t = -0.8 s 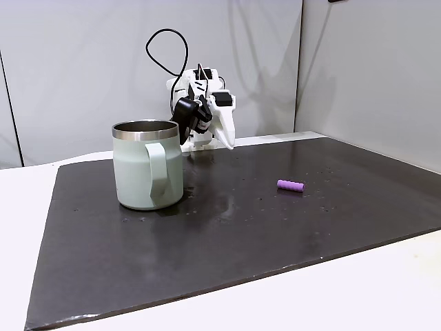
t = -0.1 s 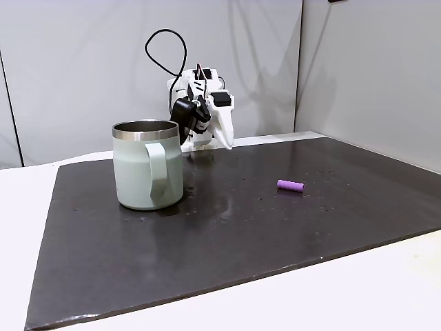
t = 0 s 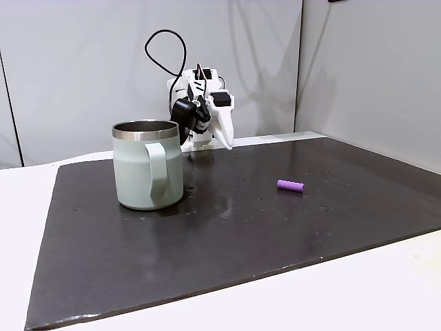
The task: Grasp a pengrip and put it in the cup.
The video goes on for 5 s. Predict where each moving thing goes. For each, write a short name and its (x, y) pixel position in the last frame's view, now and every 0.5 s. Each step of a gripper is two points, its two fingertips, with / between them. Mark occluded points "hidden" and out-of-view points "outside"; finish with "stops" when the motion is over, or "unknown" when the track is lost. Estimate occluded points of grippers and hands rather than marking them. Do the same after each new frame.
purple pen grip: (291, 185) (291, 185) (291, 185) (291, 185) (291, 185) (292, 185) (293, 185) (292, 185) (284, 169) (248, 121) (204, 92)
white robot gripper: (231, 149)/(228, 148) (237, 128)/(236, 130) (247, 126)/(248, 128) (259, 148)/(261, 147) (270, 166)/(271, 161) (279, 177)/(280, 172) (288, 189)/(290, 182) (291, 188)/(292, 184) (284, 172)/(285, 168) (248, 122)/(248, 121) (204, 93)/(205, 94)

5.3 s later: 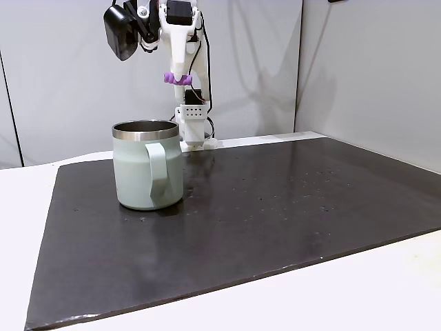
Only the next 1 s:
purple pen grip: (178, 79) (154, 87) hidden
white robot gripper: (178, 79)/(178, 82) (153, 88)/(154, 89) (147, 86)/(143, 95)

